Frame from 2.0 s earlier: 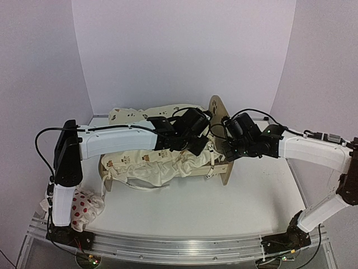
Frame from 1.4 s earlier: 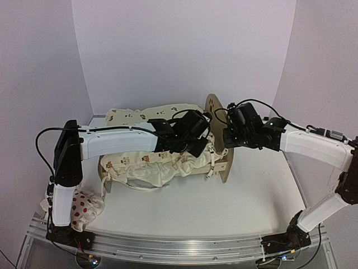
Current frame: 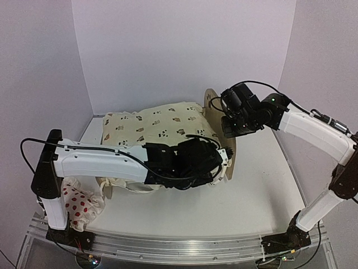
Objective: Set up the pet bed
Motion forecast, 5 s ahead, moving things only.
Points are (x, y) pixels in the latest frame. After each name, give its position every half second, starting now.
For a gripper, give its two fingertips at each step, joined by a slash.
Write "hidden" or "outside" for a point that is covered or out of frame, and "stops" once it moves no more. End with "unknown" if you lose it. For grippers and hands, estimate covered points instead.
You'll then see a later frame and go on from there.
wooden pet bed frame: (168, 146) (169, 146) (169, 146) (170, 146) (170, 147) (171, 145) (171, 142) (170, 141) (169, 138) (168, 136) (167, 134)
cream animal-print cushion: (162, 145) (163, 145) (163, 145) (164, 145) (164, 147) (165, 143) (165, 139) (164, 137) (163, 134) (162, 132) (161, 130)
robot's left gripper: (195, 145)/(204, 171) (201, 151)/(204, 175) (199, 152)/(198, 168) (200, 155)/(200, 164) (200, 159)/(199, 168) (200, 152)/(200, 162) (200, 145)/(200, 156) (200, 143)/(200, 154) (198, 136)/(199, 148) (198, 132)/(199, 144) (198, 129)/(199, 140)
robot's right gripper: (228, 128)/(231, 128) (228, 129)/(231, 128) (229, 129)/(231, 129) (230, 129)/(233, 129) (242, 134)/(255, 131) (241, 172)/(250, 169) (229, 190)/(236, 186) (221, 177)/(229, 174) (217, 168)/(225, 165) (215, 167)/(221, 164) (218, 160)/(223, 158)

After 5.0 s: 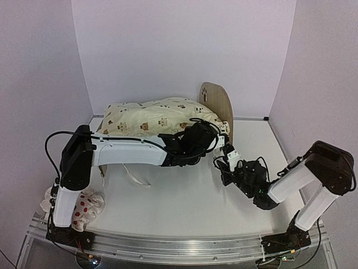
wooden pet bed frame: (167, 134) (163, 141) (158, 144) (155, 147) (154, 147) (152, 144) (152, 143) (154, 142) (155, 141) stops
cream animal-print cushion: (161, 130) (156, 138) (153, 142) (150, 145) (147, 145) (146, 143) (147, 142) (149, 140) (150, 139) stops
robot's left gripper: (198, 129)/(199, 140) (191, 143)/(192, 154) (181, 155)/(183, 166) (184, 158)/(186, 169) (180, 153)/(187, 168) (179, 163)/(189, 177) (180, 170)/(192, 181) (190, 170)/(198, 177) (198, 162)/(206, 166) (203, 155)/(212, 157) (208, 152)/(210, 153)
robot's right gripper: (218, 160)/(223, 158) (232, 156)/(242, 152) (209, 131)/(227, 127) (214, 133)/(216, 133) (210, 126)/(213, 126) (208, 124)/(210, 124) (208, 122)/(210, 122) (210, 118)/(212, 117) (210, 117)/(212, 116) stops

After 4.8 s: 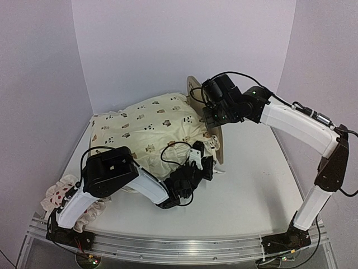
cream animal-print cushion: (152, 138) (152, 138) (149, 140) (147, 142) (146, 141) stops
robot's left gripper: (206, 152)/(212, 154) (208, 157)/(208, 157) (203, 170)/(203, 171) (201, 184)/(201, 184) (195, 188)/(195, 189) (188, 181)/(195, 186) (188, 179)/(196, 184) (187, 174)/(194, 178) (180, 178)/(186, 181) (178, 170)/(184, 173) (173, 174)/(179, 176)
robot's right gripper: (211, 116)/(214, 115) (212, 117)/(214, 117) (212, 119)/(214, 119) (205, 132)/(207, 132) (203, 133)/(210, 132) (213, 146)/(229, 141) (215, 186)/(225, 183) (213, 187)/(226, 182) (216, 183)/(216, 183) (199, 190)/(199, 190) (198, 197)/(204, 194)

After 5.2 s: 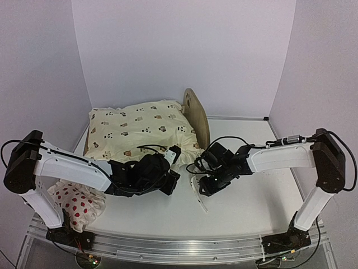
robot's left gripper: (173, 174)/(179, 176) (172, 175)/(178, 177) (172, 175)/(177, 178) (172, 176)/(178, 179) (183, 179)/(188, 182) (185, 171)/(190, 174) (186, 170)/(190, 173) (186, 170)/(190, 172) (177, 168)/(181, 170) (175, 168)/(180, 170) (177, 170)/(182, 173)
robot's right gripper: (201, 192)/(207, 189) (202, 192)/(208, 189) (202, 187)/(206, 186) (213, 189)/(213, 189) (225, 186)/(225, 186) (224, 194)/(224, 194) (220, 204)/(220, 204) (208, 211)/(208, 211) (195, 212)/(195, 212) (199, 214)/(207, 210) (207, 215)/(216, 211)

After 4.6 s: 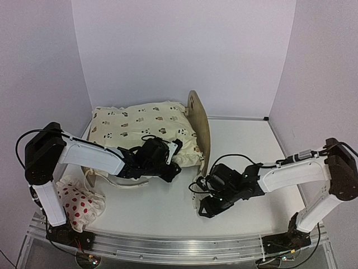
wooden pet bed frame: (149, 142) (149, 142) (149, 142) (149, 142) (149, 142) (149, 142) (149, 142) (148, 141) (144, 140) (141, 139) (139, 138)
cream animal-print cushion: (144, 140) (144, 140) (144, 140) (144, 140) (144, 140) (144, 140) (144, 139) (142, 138) (138, 137) (136, 136) (134, 136)
robot's left gripper: (175, 168)/(180, 170) (177, 170)/(182, 173) (178, 171)/(183, 174) (189, 172)/(194, 175) (197, 168)/(202, 172) (196, 167)/(200, 170) (198, 171)/(198, 171) (196, 170)/(196, 170) (195, 170)/(196, 170) (194, 170)/(194, 170) (191, 169)/(192, 169)
robot's right gripper: (200, 214)/(208, 210) (208, 215)/(216, 211) (207, 211)/(207, 211) (216, 197)/(216, 197) (221, 187)/(221, 187) (222, 185)/(222, 185) (218, 183)/(218, 183) (208, 173)/(208, 173) (201, 172)/(201, 172) (197, 172)/(197, 172) (191, 170)/(191, 170)

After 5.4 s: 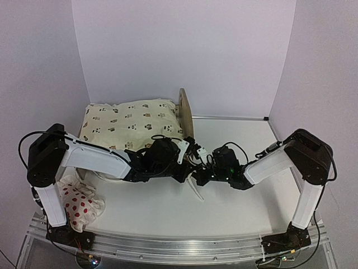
wooden pet bed frame: (138, 138) (137, 138) (136, 138) (136, 138) (136, 137) (135, 136) (133, 135) stops
robot's left gripper: (190, 166)/(194, 168) (184, 169)/(190, 172) (164, 158)/(167, 159) (169, 165)/(171, 166) (175, 164)/(177, 165) (179, 167)/(180, 168) (170, 166)/(172, 167) (159, 155)/(164, 156) (166, 157)/(169, 158) (160, 159)/(164, 159) (157, 159)/(161, 160)
robot's right gripper: (188, 171)/(188, 171) (183, 171)/(183, 171) (183, 169)/(183, 169) (184, 166)/(184, 166) (186, 164)/(186, 164) (183, 160)/(183, 160) (173, 163)/(173, 163) (171, 163)/(171, 163) (174, 159)/(174, 159) (168, 160)/(168, 160) (164, 167)/(164, 167)

